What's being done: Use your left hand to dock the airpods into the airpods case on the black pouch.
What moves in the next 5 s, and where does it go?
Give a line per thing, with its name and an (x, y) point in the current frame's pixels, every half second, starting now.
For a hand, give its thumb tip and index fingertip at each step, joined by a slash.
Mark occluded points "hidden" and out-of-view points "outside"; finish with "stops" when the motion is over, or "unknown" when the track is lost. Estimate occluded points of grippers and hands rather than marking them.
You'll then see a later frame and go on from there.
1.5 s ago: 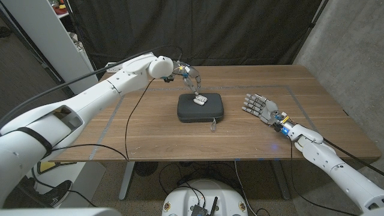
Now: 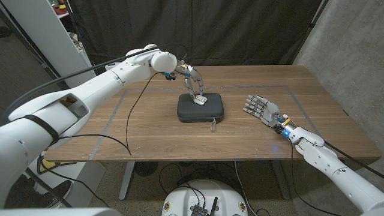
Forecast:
left robot hand: (193, 98)/(202, 94) (194, 99)/(203, 96) (195, 101)/(203, 98) (195, 101)/(203, 99) (195, 101)/(203, 99) (193, 100)/(202, 98) (192, 100)/(201, 97) (192, 101)/(201, 96) (191, 102)/(201, 96) (189, 102)/(201, 96) (188, 105)/(200, 98)

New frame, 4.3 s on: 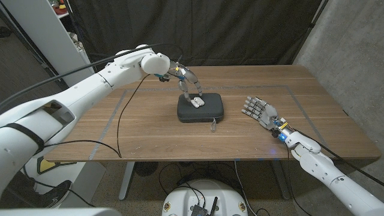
left robot hand: (190, 101)/(201, 95) (187, 104)/(200, 97) (188, 106)/(199, 98) (190, 106)/(199, 98) (192, 94)/(200, 88) (197, 88)/(200, 84) (198, 92)/(202, 84) (199, 94)/(204, 83) (199, 97)/(205, 87) (199, 99)/(205, 90) (196, 99)/(203, 92)

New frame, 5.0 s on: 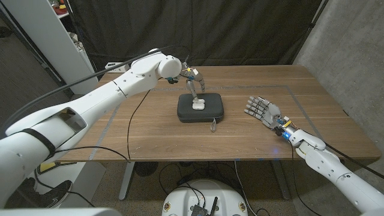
left robot hand: (196, 99)/(203, 92) (196, 100)/(203, 92) (196, 101)/(204, 96) (197, 103)/(204, 98) (197, 103)/(203, 99) (198, 104)/(206, 98) (199, 104)/(208, 97) (200, 104)/(206, 100) (200, 105)/(205, 101) stops

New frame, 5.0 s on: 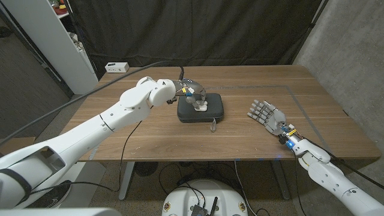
left robot hand: (198, 107)/(203, 103) (198, 109)/(202, 104) (198, 109)/(202, 104) (200, 108)/(201, 104) (201, 107)/(201, 104) (202, 107)/(202, 104) (202, 108)/(203, 105) (203, 111)/(203, 106) (204, 115)/(206, 106) (206, 106)/(208, 96) (209, 98)/(209, 86)

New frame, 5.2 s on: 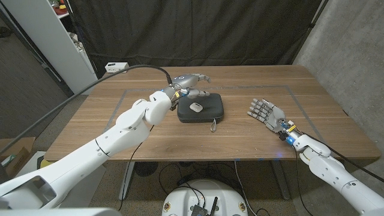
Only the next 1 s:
left robot hand: (209, 94)/(210, 82) (208, 79)/(207, 68) (199, 68)/(197, 61)
right robot hand: (263, 100)/(253, 100) (259, 90)/(250, 91) (253, 83)/(246, 83)

